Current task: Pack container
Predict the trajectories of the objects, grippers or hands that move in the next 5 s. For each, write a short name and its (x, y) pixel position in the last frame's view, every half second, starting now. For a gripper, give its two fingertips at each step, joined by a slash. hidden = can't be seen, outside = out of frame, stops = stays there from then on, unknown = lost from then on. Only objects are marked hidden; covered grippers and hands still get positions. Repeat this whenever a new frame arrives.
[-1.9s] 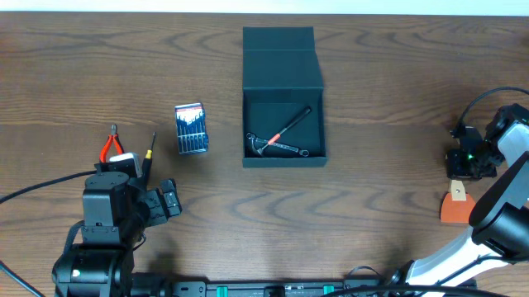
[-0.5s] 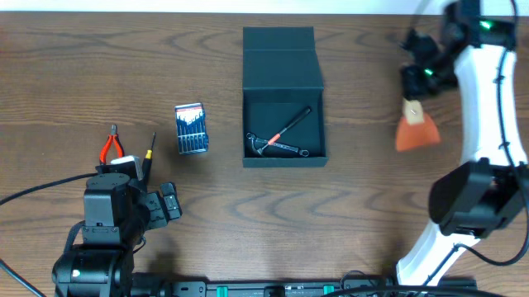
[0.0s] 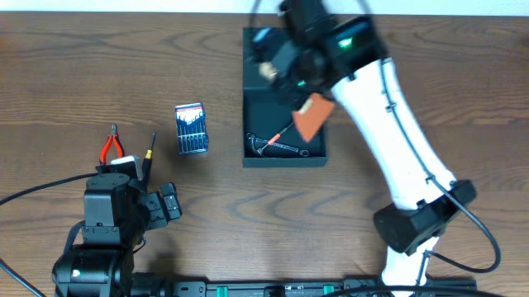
orange scraper with wooden handle: (298, 103) (283, 114) (284, 121) (285, 128) (286, 134) (285, 139) stops
left gripper: (132, 209)/(174, 200) (132, 210)/(174, 201) (132, 208)/(175, 200) (132, 207)/(176, 198) (132, 206)/(176, 196) (139, 153)/(180, 144) (163, 124)/(206, 119) (170, 118)/(213, 115) stops
right gripper: (281, 93)/(290, 85) (264, 106)/(273, 97) (264, 105)/(276, 94) (263, 104)/(280, 92) (263, 103)/(283, 89) (372, 50)/(407, 43) (412, 61)/(445, 58) (411, 72)/(444, 70) stops

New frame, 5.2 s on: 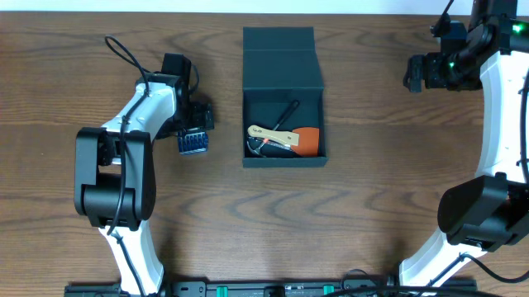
blue precision screwdriver set: (191, 129) (191, 129) (190, 129) (187, 131) (185, 131) (184, 131) (189, 104) (247, 106) (290, 113) (292, 118) (294, 123)
left gripper: (169, 120)/(210, 116) (169, 120)/(210, 118) (170, 122)/(209, 118) (169, 124)/(205, 119) (168, 125)/(202, 120) (168, 125)/(201, 120) (173, 103)/(205, 100) (244, 99)/(250, 115) (295, 100)/(282, 131) (293, 102)/(279, 135) (291, 104)/(275, 139)

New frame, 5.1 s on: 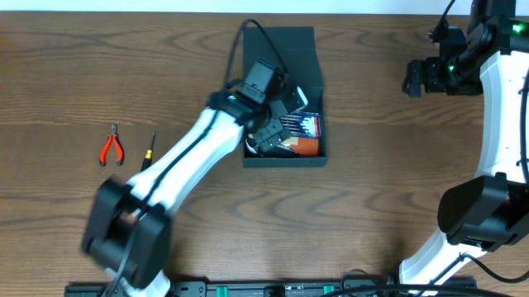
left gripper: (291, 104)/(274, 140) (185, 127)/(203, 145) (134, 162)/(175, 164) (136, 172)/(173, 173) (136, 170)/(170, 172) (138, 167)/(172, 168) (138, 162)/(171, 164) (139, 164)/(169, 166) (141, 164)/(166, 167) (143, 164)/(160, 166) (145, 163)/(156, 165)

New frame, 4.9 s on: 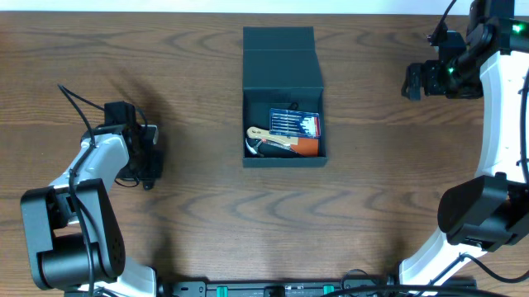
black and yellow screwdriver: (150, 163) (150, 163) (150, 163) hidden (308, 102) (303, 112) (295, 129) hidden hidden hidden hidden
left gripper: (145, 163)/(156, 165) (145, 163)/(155, 164) (146, 163)/(156, 164) (179, 120)/(190, 123) (255, 103)/(259, 113) (288, 115)/(288, 128) (282, 128)/(285, 142) (271, 123)/(279, 140) (206, 116)/(224, 125) (105, 112)/(139, 108) (100, 123)/(138, 118)

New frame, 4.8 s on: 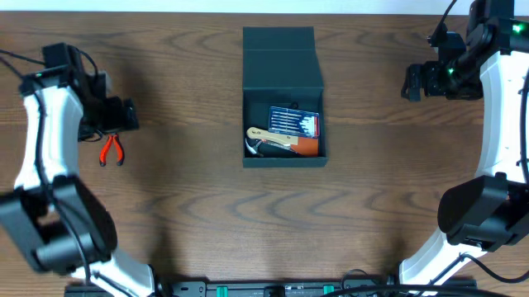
left gripper: (96, 120)/(133, 114) (106, 128)/(145, 125) (107, 134)/(152, 133) (107, 136)/(151, 134) (107, 138)/(147, 135) (107, 139)/(142, 133) (108, 138)/(137, 131) (108, 138)/(136, 130) (133, 127)/(158, 122) (210, 116)/(213, 126) (270, 115)/(261, 135)

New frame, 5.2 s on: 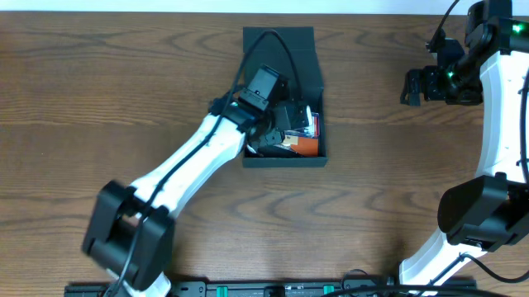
left gripper: (283, 117)/(275, 138) (256, 106)/(260, 122) (229, 96)/(245, 107) (211, 81)/(228, 89) (207, 61)/(210, 67) (217, 60)/(217, 64) (224, 66)/(224, 69) (232, 71)/(232, 74) (235, 65)/(235, 69) (236, 57)/(236, 61) (238, 63)/(238, 66)
right gripper: (405, 87)/(440, 85) (408, 81)/(434, 79) (411, 75)/(429, 73) (399, 74)/(409, 73) (363, 80)/(366, 84) (331, 81)/(331, 85) (324, 82)/(325, 86) (322, 77)/(323, 80) (320, 71)/(321, 74) stops

